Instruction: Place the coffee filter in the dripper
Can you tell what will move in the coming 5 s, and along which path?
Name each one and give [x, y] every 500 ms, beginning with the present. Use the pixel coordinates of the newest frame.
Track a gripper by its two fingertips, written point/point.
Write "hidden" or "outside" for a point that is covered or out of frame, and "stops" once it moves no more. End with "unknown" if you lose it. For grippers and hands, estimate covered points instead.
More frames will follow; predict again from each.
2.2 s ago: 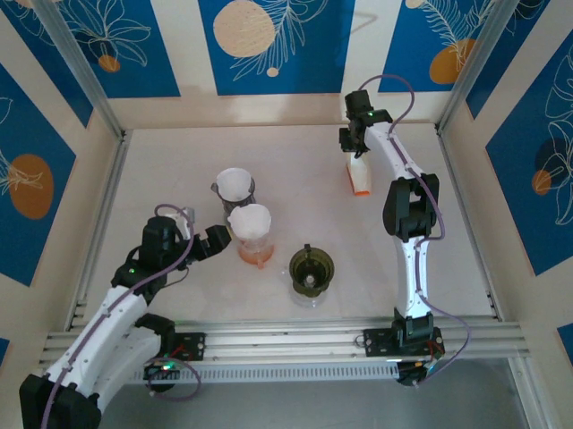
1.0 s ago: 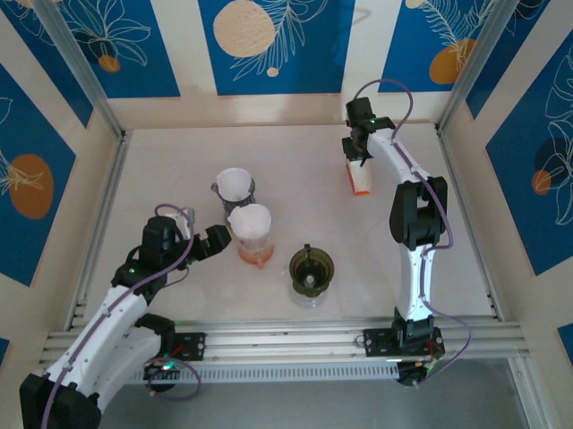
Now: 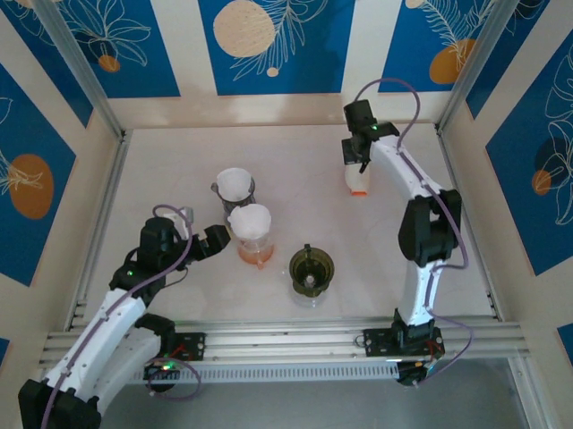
white paper coffee filter: [356, 176] [343, 200] [334, 225] [324, 250] [316, 266] [310, 267] [319, 263] [319, 262] [314, 264] [310, 266] [310, 266]
robot's left gripper: [206, 242]/[228, 232] [203, 239]/[225, 231] [204, 237]/[225, 230] [210, 234]/[230, 229] [239, 238]/[258, 241] [261, 247]/[280, 257] [264, 247]/[283, 256] [265, 247]/[284, 255] [266, 244]/[285, 253] [271, 248]/[290, 257] [276, 262]/[297, 274]
robot's right gripper: [360, 154]/[361, 153] [352, 184]/[353, 184] [343, 239]/[344, 238] [332, 246]/[333, 246] [323, 242]/[324, 241] [306, 244]/[312, 242] [314, 250]/[333, 246] [328, 259]/[344, 260] [330, 261]/[331, 261] [322, 260]/[322, 260] [321, 260]/[322, 260]

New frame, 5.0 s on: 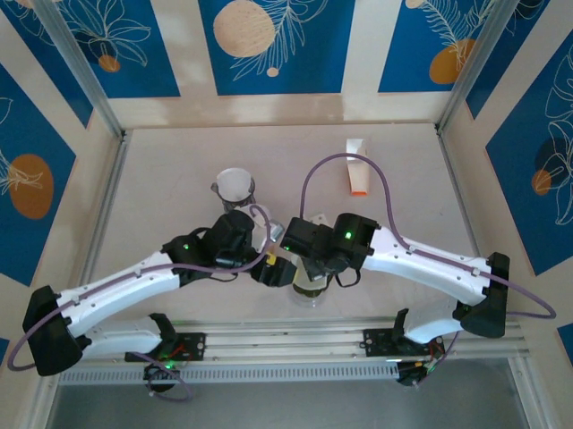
robot's right gripper: [321, 260]/[322, 260] [322, 262]/[333, 258] [330, 267]/[346, 264] [316, 263]/[341, 259] [312, 267]/[337, 262] [313, 274]/[337, 268] [312, 275]/[337, 269] [312, 275]/[337, 268] [312, 274]/[336, 267] [317, 266]/[343, 261] [327, 270]/[353, 266]

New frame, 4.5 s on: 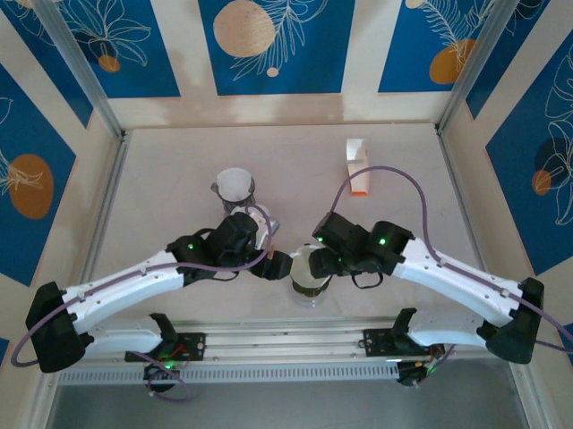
robot's left gripper: [268, 255]/[290, 264] [268, 255]/[290, 264] [267, 255]/[290, 264] [265, 254]/[290, 264] [260, 247]/[286, 257] [196, 204]/[227, 201] [157, 201]/[190, 191] [150, 211]/[182, 207] [161, 202]/[192, 200] [165, 207]/[196, 207] [164, 205]/[195, 205]
robot's right gripper: [318, 266]/[343, 261] [327, 270]/[353, 266] [326, 257]/[353, 252] [331, 251]/[358, 247] [336, 248]/[363, 245] [340, 240]/[367, 240] [343, 228]/[375, 230] [348, 230]/[379, 234] [345, 229]/[379, 234] [342, 228]/[377, 232] [354, 201]/[386, 210]

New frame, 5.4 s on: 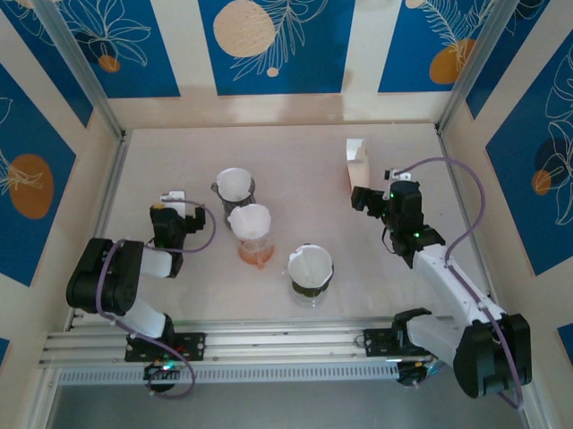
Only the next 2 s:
robot's right gripper: [361, 189]/[392, 193] [374, 203]/[404, 207] [366, 201]/[395, 203] stops

